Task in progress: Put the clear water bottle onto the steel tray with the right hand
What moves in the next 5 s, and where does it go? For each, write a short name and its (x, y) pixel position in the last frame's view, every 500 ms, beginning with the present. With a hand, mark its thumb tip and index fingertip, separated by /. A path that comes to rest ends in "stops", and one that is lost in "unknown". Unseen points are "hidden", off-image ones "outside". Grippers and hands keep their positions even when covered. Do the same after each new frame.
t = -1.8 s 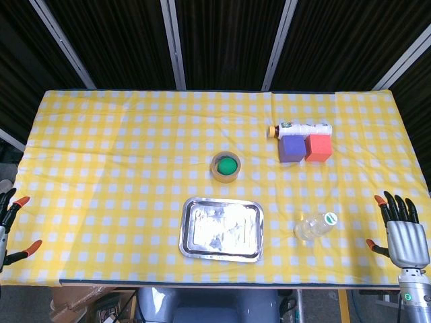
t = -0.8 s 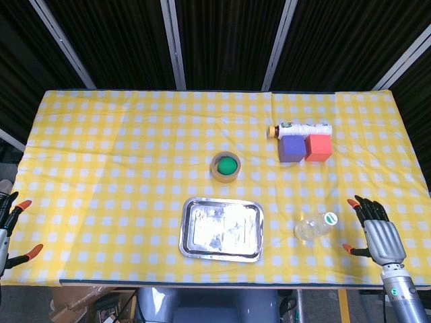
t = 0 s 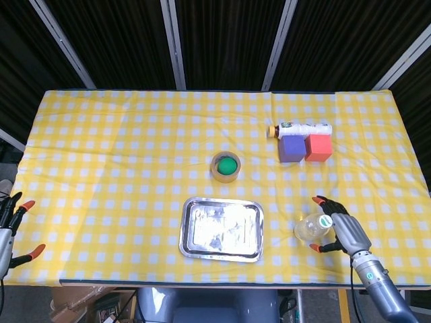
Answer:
clear water bottle: (312, 227) (311, 228) (314, 226) (307, 224) (285, 225) (270, 217) (277, 189) (272, 219) (280, 221) (310, 191) (306, 220)
right hand: (310, 246)/(312, 198) (302, 244)/(304, 204) (301, 236)/(304, 215) (292, 233)/(294, 215) (270, 236)/(272, 216) (256, 230)/(257, 208) (262, 205)/(261, 179) (260, 236)/(259, 212) (266, 236)/(265, 215) (287, 205)/(290, 178) (290, 232)/(291, 212)

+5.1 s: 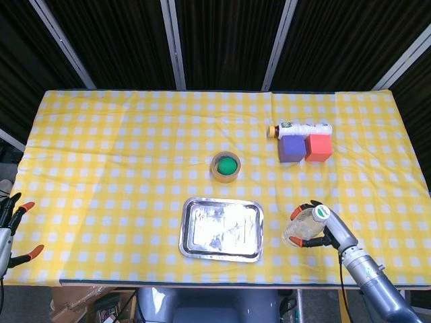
clear water bottle: (305, 226) (319, 224) (343, 218) (290, 226) (334, 215) (329, 222) (273, 234) (244, 230) (238, 229) (237, 234) (237, 236)
right hand: (290, 238)/(291, 219) (301, 235)/(303, 215) (325, 227)/(328, 209) (277, 238)/(277, 219) (318, 224)/(322, 206) (313, 233)/(316, 215) (259, 246)/(260, 226) (232, 241)/(232, 222) (226, 239)/(227, 220) (226, 245)/(227, 222) (231, 249)/(233, 214)

